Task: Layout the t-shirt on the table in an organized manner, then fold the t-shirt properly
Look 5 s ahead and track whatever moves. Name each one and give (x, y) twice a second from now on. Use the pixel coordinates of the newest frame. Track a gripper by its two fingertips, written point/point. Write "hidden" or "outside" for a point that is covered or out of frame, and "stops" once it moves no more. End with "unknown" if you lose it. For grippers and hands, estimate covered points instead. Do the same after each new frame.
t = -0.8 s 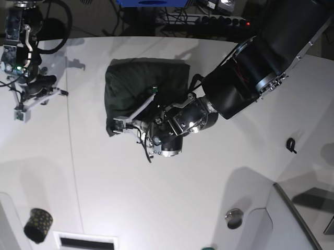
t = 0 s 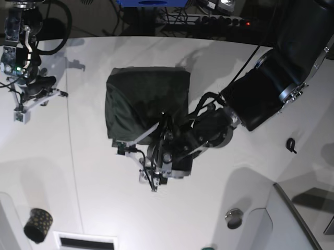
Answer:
robot's left gripper: (148, 163)/(152, 134) (148, 144)/(150, 115) (242, 127)/(242, 127) (204, 91)/(204, 91) (172, 91)/(172, 91) (183, 96)/(182, 96) (182, 84)/(182, 84) (243, 90)/(243, 90) (240, 8)/(240, 8) outside outside
robot's right gripper: (49, 106)/(49, 106) (49, 103)/(49, 103) (53, 91)/(53, 91) (116, 80)/(115, 80) (119, 91)/(118, 91) (119, 90)/(119, 90) (119, 88)/(119, 88) (66, 89)/(66, 89) (38, 21)/(38, 21) outside outside

